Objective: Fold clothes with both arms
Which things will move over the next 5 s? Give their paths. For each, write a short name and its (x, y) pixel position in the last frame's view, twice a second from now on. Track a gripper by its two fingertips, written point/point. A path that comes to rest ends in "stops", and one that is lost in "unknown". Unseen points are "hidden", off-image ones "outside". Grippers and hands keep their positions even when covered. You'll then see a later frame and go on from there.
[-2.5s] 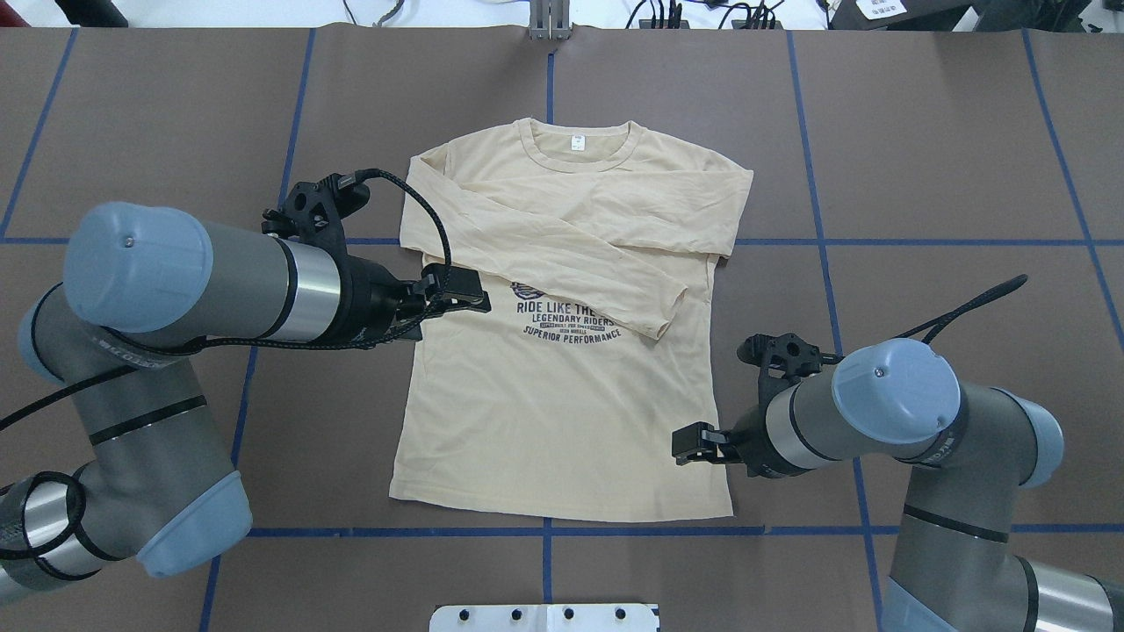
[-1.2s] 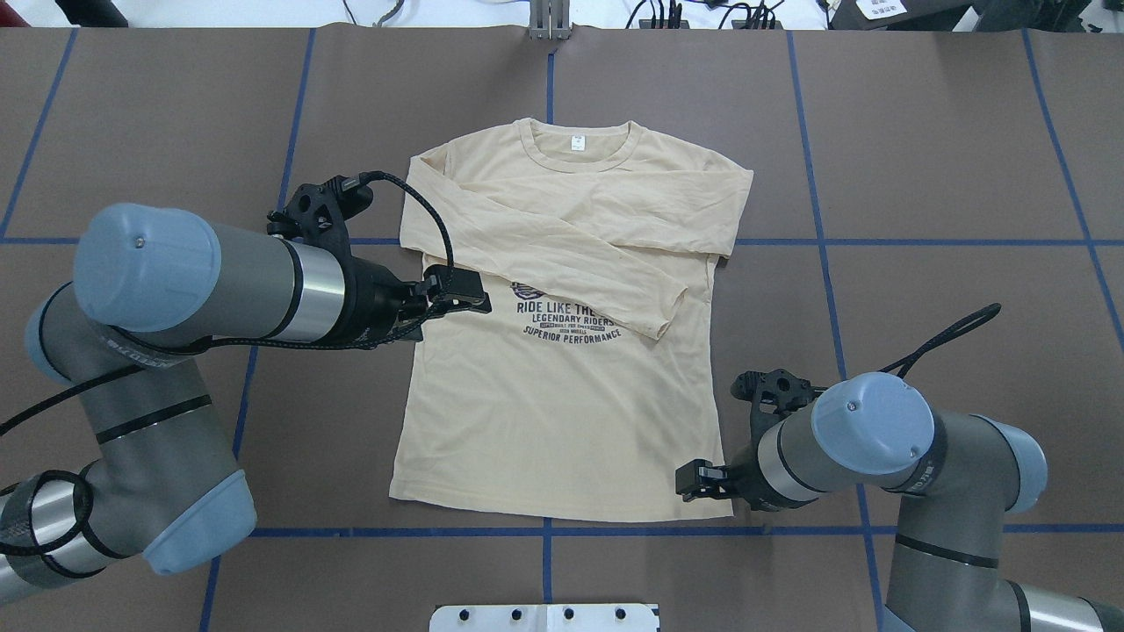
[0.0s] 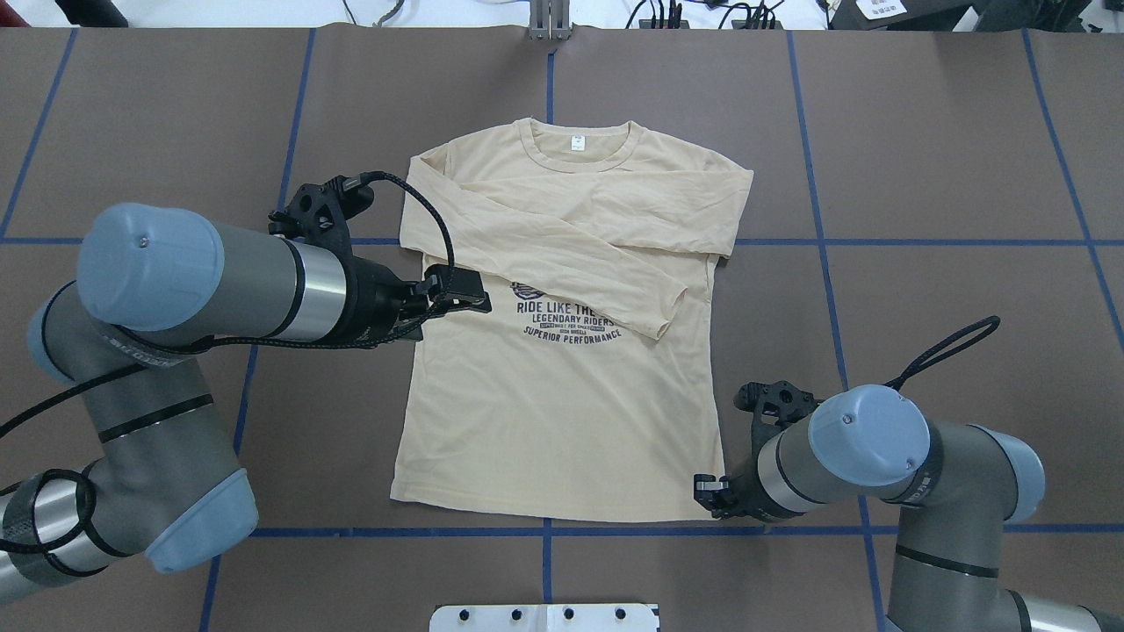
robot's left gripper: (424, 329)/(486, 303) (422, 327)/(484, 301) (398, 345)/(459, 320) (393, 416)/(455, 395) (383, 462)/(445, 442) (371, 482)/(432, 464) (368, 496)/(428, 480) (373, 496)/(425, 482) (379, 494)/(421, 482) (387, 490)/(416, 481) (395, 486)/(415, 480)
robot's right gripper: (712, 509)/(723, 511) (712, 512)/(713, 512) (706, 507)/(707, 507) (702, 493)/(704, 493) (702, 485)/(703, 485) (700, 483)/(701, 483) (700, 479)/(701, 479) (701, 474)/(703, 475) stops

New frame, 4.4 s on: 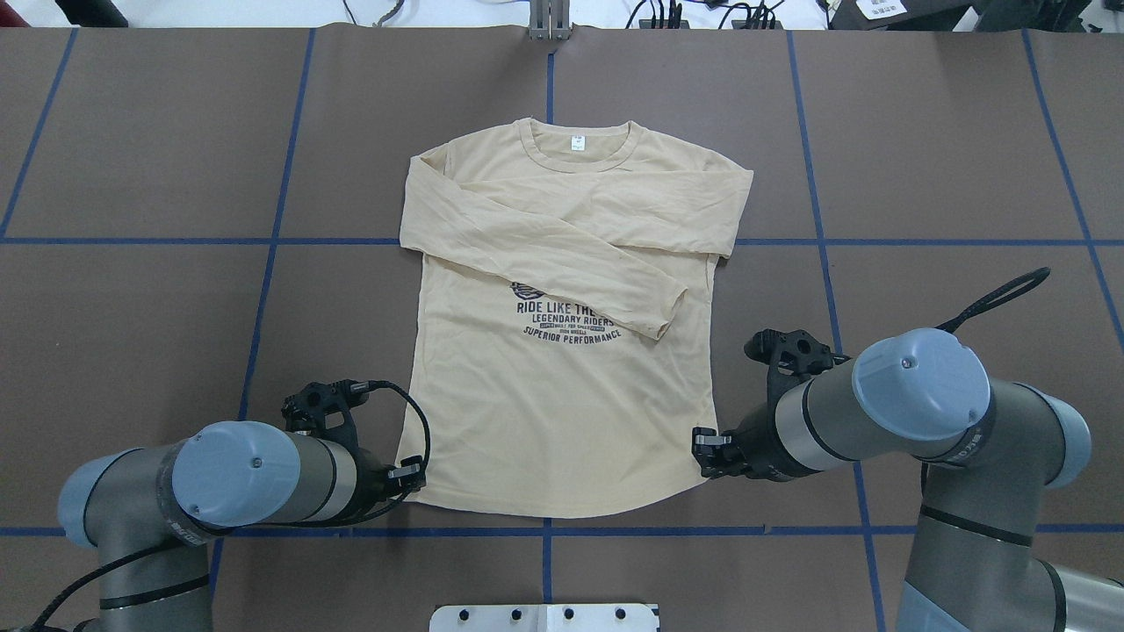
cream long-sleeved shirt: (567, 316) (567, 316) (567, 316) (567, 316) (567, 316) (567, 316) (569, 329) (571, 348) (574, 366) (573, 392) (573, 367)
robot's left gripper: (386, 490)/(416, 482) (395, 486)/(415, 480) (390, 486)/(413, 480) (391, 487)/(414, 480) (396, 487)/(419, 481) (401, 484)/(412, 481) (407, 481)/(409, 480) (399, 478)/(401, 477) (385, 511)/(387, 511) (382, 583)/(384, 582) (393, 516)/(395, 515)
robot's right gripper: (706, 469)/(707, 469) (706, 468)/(707, 468) (705, 468)/(706, 468) (706, 467)/(707, 468) (706, 467)/(707, 468) (706, 467)/(707, 467) (706, 467)/(707, 468) (712, 475)/(713, 475) (746, 531)/(748, 532) (764, 588)/(766, 588) (743, 501)/(744, 501)

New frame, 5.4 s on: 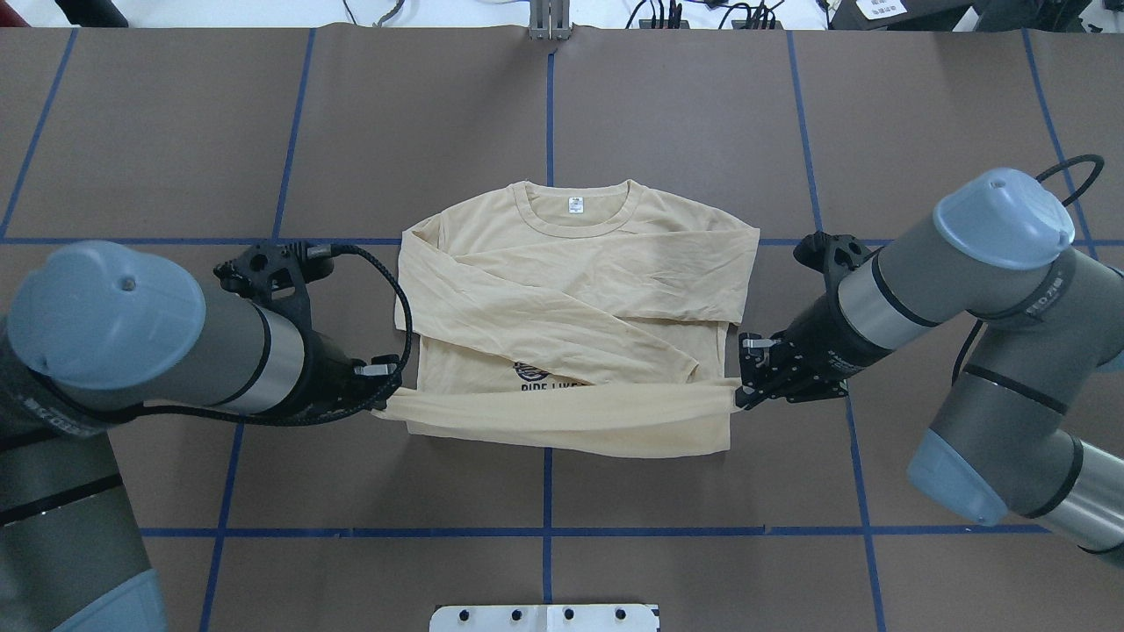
cream long-sleeved shirt: (574, 321) (573, 305) (574, 303) (574, 300) (574, 298) stops
robot's left gripper: (379, 398)/(381, 397) (387, 314)/(389, 313) (396, 300)/(398, 299) (376, 306)/(378, 305) (376, 318)/(378, 317) (376, 319)/(378, 319) (381, 317)/(383, 317) (394, 305)/(396, 304) (402, 290)/(404, 289) (415, 268)/(416, 268) (424, 240)/(426, 240)
robot's right gripper: (739, 400)/(740, 400) (738, 325)/(739, 325) (748, 303)/(750, 303) (748, 311)/(749, 312) (766, 340)/(768, 341) (781, 335)/(782, 335) (769, 300)/(770, 301) (759, 281)/(760, 281) (744, 254)/(745, 254) (748, 235)/(749, 235) (739, 224)/(740, 225)

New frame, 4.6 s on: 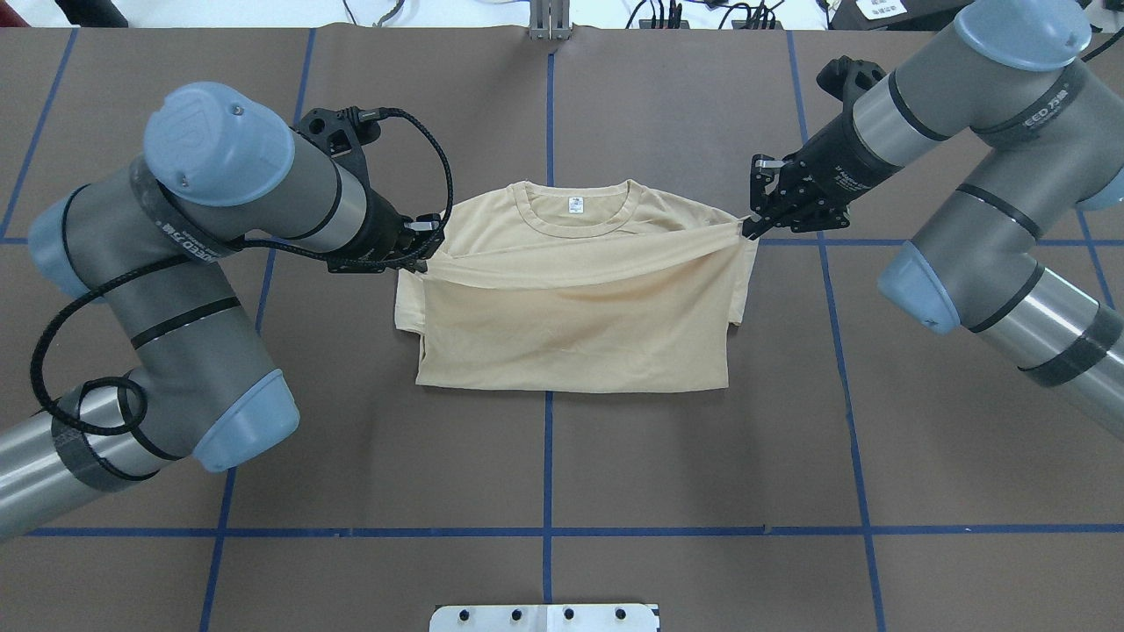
robot's left gripper: (418, 264)/(420, 264) (425, 237)/(426, 237) (443, 220)/(444, 219) (441, 214)/(442, 214) (428, 206)/(429, 206) (432, 203)/(433, 203) (440, 200)/(441, 199) (425, 199)/(461, 187) (400, 191)/(454, 171) (384, 190)/(439, 169) (380, 190)/(435, 169)
robot's right gripper: (746, 233)/(747, 233) (736, 222)/(737, 223) (724, 212)/(725, 212) (721, 204)/(722, 205) (728, 208)/(729, 208) (729, 208)/(730, 209) (719, 202)/(720, 203) (697, 192)/(732, 206) (692, 179)/(748, 202) (692, 255)/(750, 279) (673, 319)/(730, 340)

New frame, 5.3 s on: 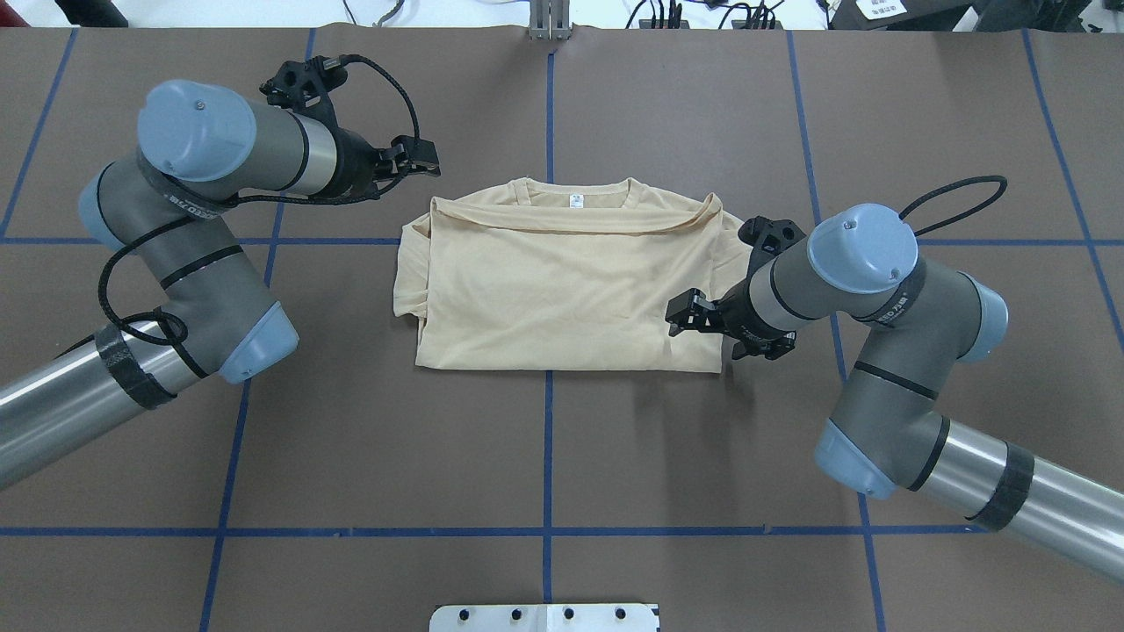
cream long-sleeved shirt: (574, 279) (574, 279) (574, 279) (574, 279) (574, 279) (574, 279) (574, 279) (573, 279) (572, 299) (570, 324) (569, 351)
robot's right gripper: (674, 331)/(732, 352) (677, 338)/(732, 358) (677, 343)/(726, 360) (677, 346)/(727, 363) (676, 349)/(727, 367) (677, 351)/(726, 368) (679, 352)/(726, 369) (691, 356)/(700, 359) (693, 356)/(694, 356) (668, 400)/(670, 400) (618, 494)/(620, 495)

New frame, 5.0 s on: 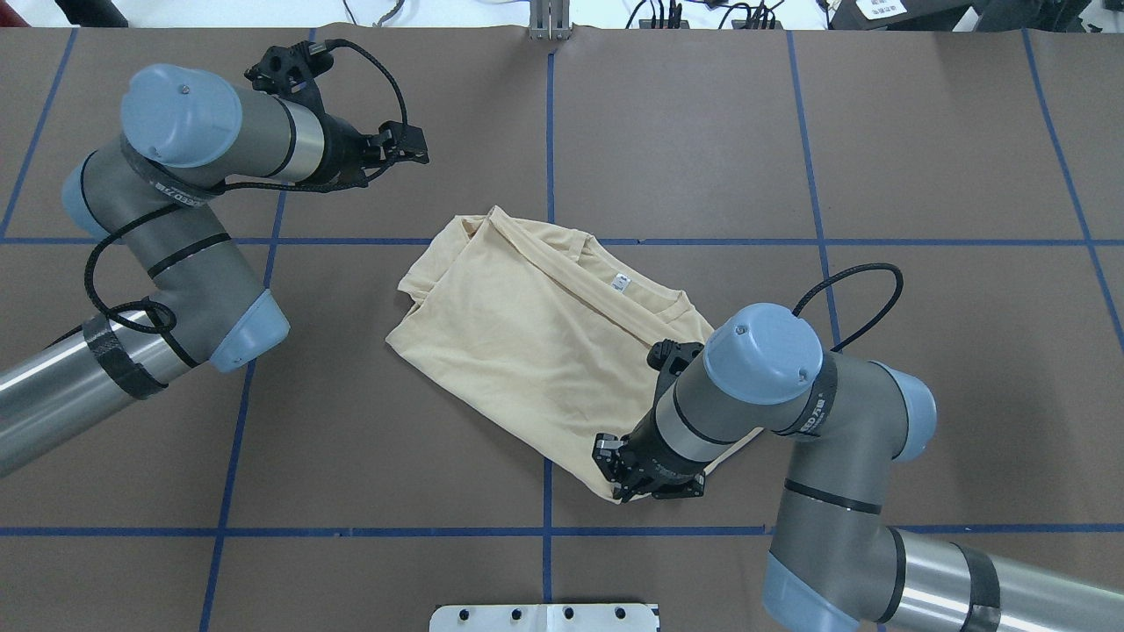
cream long-sleeved shirt: (569, 349) (568, 415) stops
robot's left gripper: (367, 177)/(423, 156) (366, 175)/(422, 154) (366, 177)/(422, 155) (367, 198)/(423, 177) (376, 260)/(430, 237) (383, 300)/(439, 276) (382, 333)/(440, 311) (380, 348)/(438, 327) (381, 351)/(432, 333) (381, 351)/(427, 335) (397, 348)/(413, 342)
robot's right gripper: (619, 493)/(621, 494) (573, 568)/(575, 569) (551, 531)/(600, 554) (585, 361)/(647, 402) (626, 277)/(689, 311) (657, 271)/(723, 299) (666, 271)/(733, 297) stops

